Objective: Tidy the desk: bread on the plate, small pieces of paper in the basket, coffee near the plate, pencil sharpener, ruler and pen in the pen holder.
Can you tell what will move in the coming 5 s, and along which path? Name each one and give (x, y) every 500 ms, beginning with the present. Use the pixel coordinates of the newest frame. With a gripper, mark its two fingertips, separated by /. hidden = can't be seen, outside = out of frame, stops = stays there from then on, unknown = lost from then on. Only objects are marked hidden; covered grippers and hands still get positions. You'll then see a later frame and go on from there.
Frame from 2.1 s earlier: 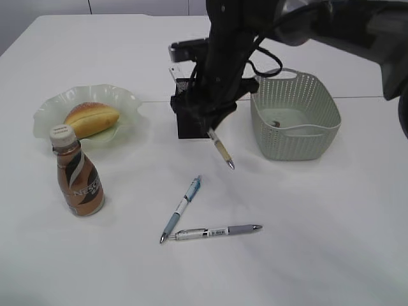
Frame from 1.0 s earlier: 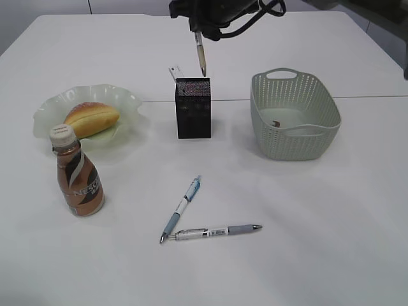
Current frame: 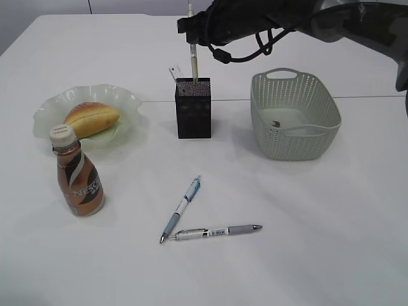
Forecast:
pen with beige grip: (193, 47) (192, 60) (193, 84) (193, 98) (194, 98) hidden hidden hidden hidden hidden hidden
robot's right gripper: (192, 36)/(195, 36) (190, 50)/(193, 50) (188, 63)/(195, 63) (183, 63)/(195, 62) (213, 93)/(227, 92) (179, 110)/(196, 110) (175, 161)/(192, 165) (177, 180)/(194, 184) (182, 183)/(199, 187) (182, 193)/(198, 196) (183, 194)/(194, 196)

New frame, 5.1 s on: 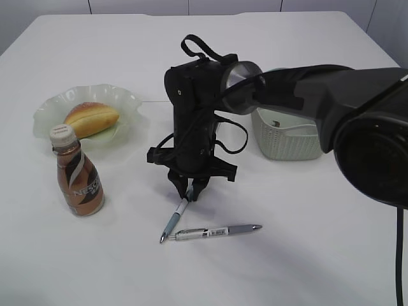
pen with blue grip: (180, 210) (183, 211) (192, 164) (231, 73) (215, 27) (205, 46) (200, 65) (200, 79) (187, 96) stops
robot's right gripper: (184, 194)/(193, 196) (185, 195)/(190, 196) (189, 150)/(193, 150) (236, 49)/(240, 50) (219, 0)/(223, 1) (209, 23)/(211, 24) (204, 44)/(206, 44) (202, 55)/(207, 56) (202, 62)/(213, 64) (204, 82)/(217, 82) (211, 83)/(224, 81)

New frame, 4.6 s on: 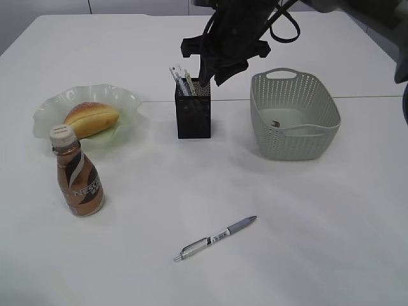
robot's right gripper: (205, 82)/(217, 81) (214, 89)/(227, 87) (229, 170)/(242, 163) (273, 218)/(278, 203) (273, 223)/(268, 207) (219, 226)/(208, 207) (215, 244)/(204, 226) (216, 250)/(206, 232) (211, 249)/(202, 232) (212, 255)/(203, 238) (213, 251)/(208, 241)

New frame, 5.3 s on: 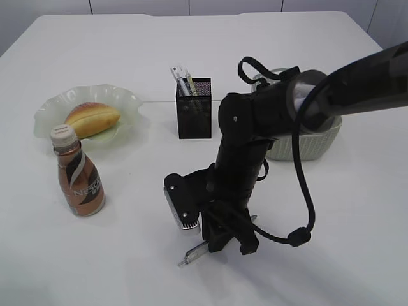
pen with grey grip: (217, 240) (216, 238) (215, 238) (215, 238) (215, 238) (215, 238) (215, 237) (219, 242) (210, 219) (199, 150) (198, 70)
robot's right gripper: (215, 249)/(210, 240) (199, 215)/(196, 207) (214, 222)/(205, 203) (219, 234)/(211, 215) (217, 242)/(209, 222) (223, 248)/(216, 231) (221, 241)/(218, 236) (223, 244)/(222, 241) (213, 228)/(212, 225) (205, 159)/(204, 156) (200, 58)/(201, 56)

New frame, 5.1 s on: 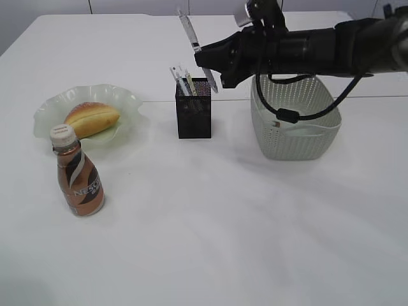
pen with grey grip: (198, 51) (190, 48) (186, 50) (187, 70) (187, 99) (187, 104) stops
robot's right gripper: (199, 57)/(200, 56) (191, 50)/(193, 48) (188, 52)/(190, 51) (190, 73)/(191, 71) (186, 81)/(195, 73) (196, 14)/(210, 14) (220, 68)/(236, 74) (279, 82)/(300, 83) (338, 147)/(363, 144) (407, 187)/outside outside

